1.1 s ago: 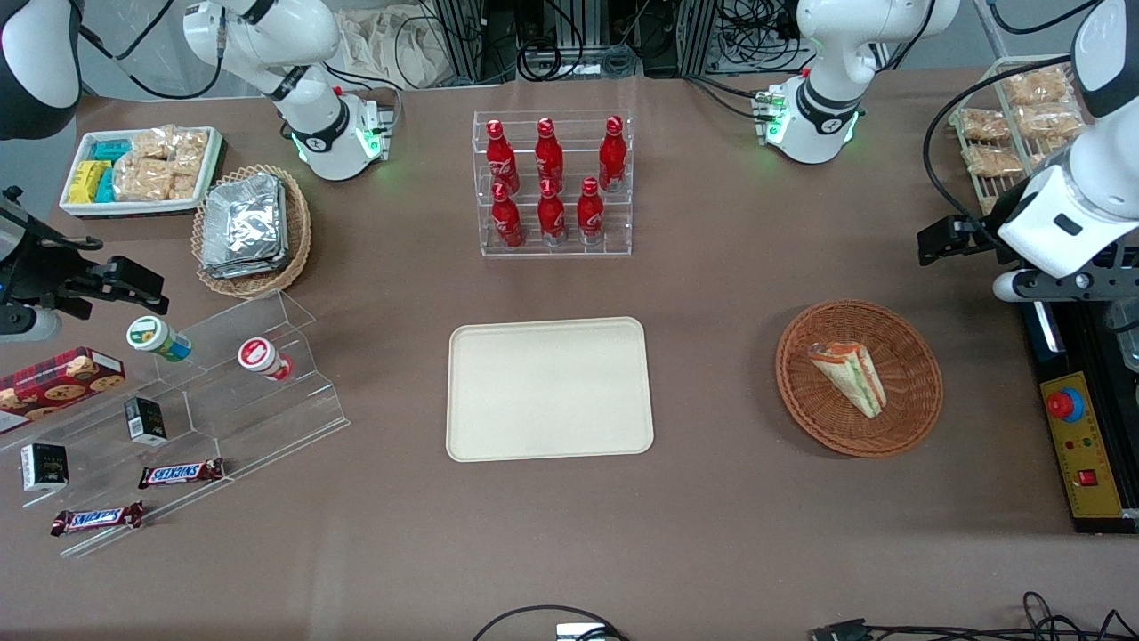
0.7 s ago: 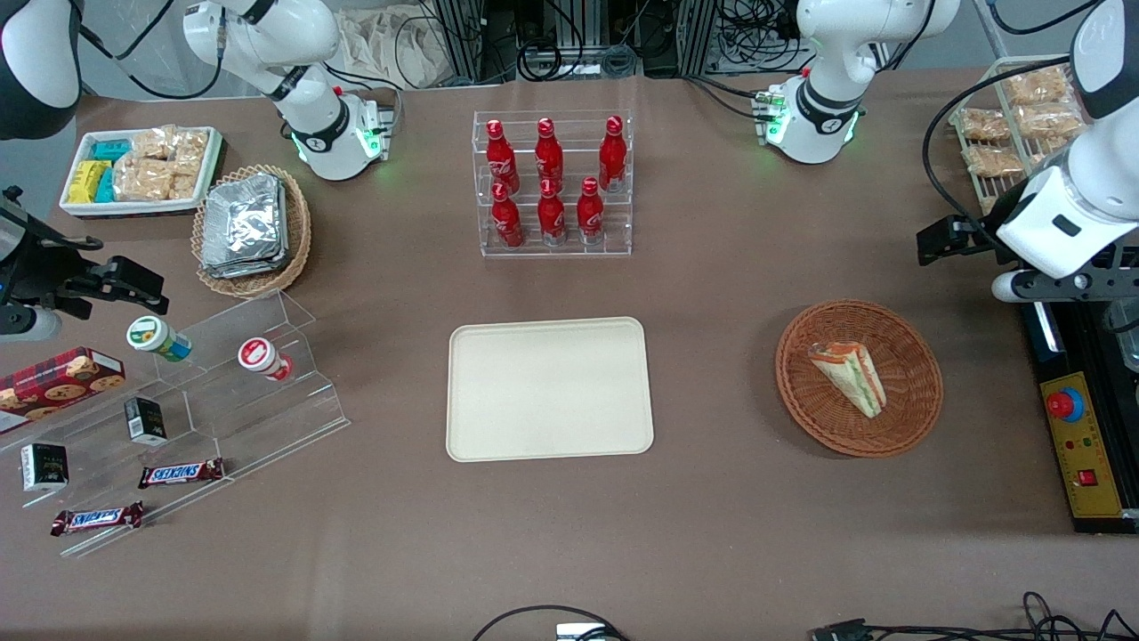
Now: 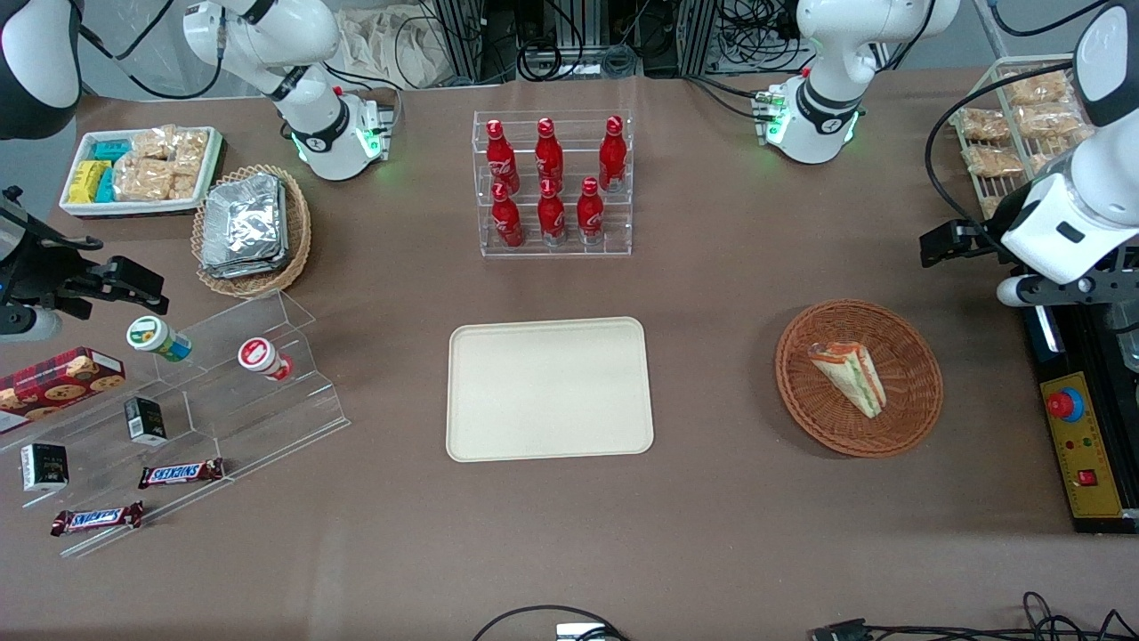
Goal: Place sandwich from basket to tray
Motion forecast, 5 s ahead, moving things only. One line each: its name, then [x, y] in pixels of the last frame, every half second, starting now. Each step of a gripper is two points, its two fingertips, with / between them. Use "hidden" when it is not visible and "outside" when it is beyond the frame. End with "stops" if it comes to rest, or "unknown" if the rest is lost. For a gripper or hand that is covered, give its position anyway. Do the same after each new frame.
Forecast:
gripper: [927, 261]/[997, 257] [921, 306]/[981, 287] [881, 350]/[929, 326] [863, 384]/[902, 357] [847, 390]/[880, 361] [839, 382]/[856, 367] [846, 371]/[859, 361] [862, 358]/[873, 358] [762, 352]/[774, 353] [667, 356]/[678, 355] [621, 369]/[631, 368]

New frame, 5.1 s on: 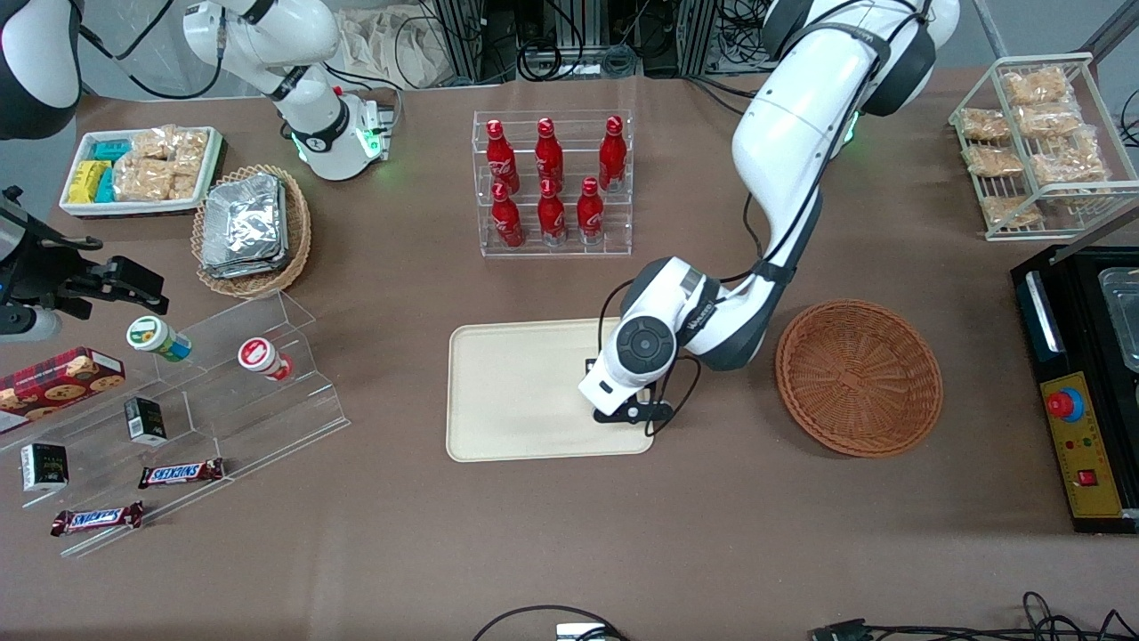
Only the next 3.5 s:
gripper: [616, 371]/[626, 370] [618, 378]/[628, 377] [615, 380]/[659, 377] [724, 351]/[784, 344] [870, 279]/[937, 276] [900, 252]/[970, 249] [899, 252]/[968, 249] [907, 249]/[978, 248]

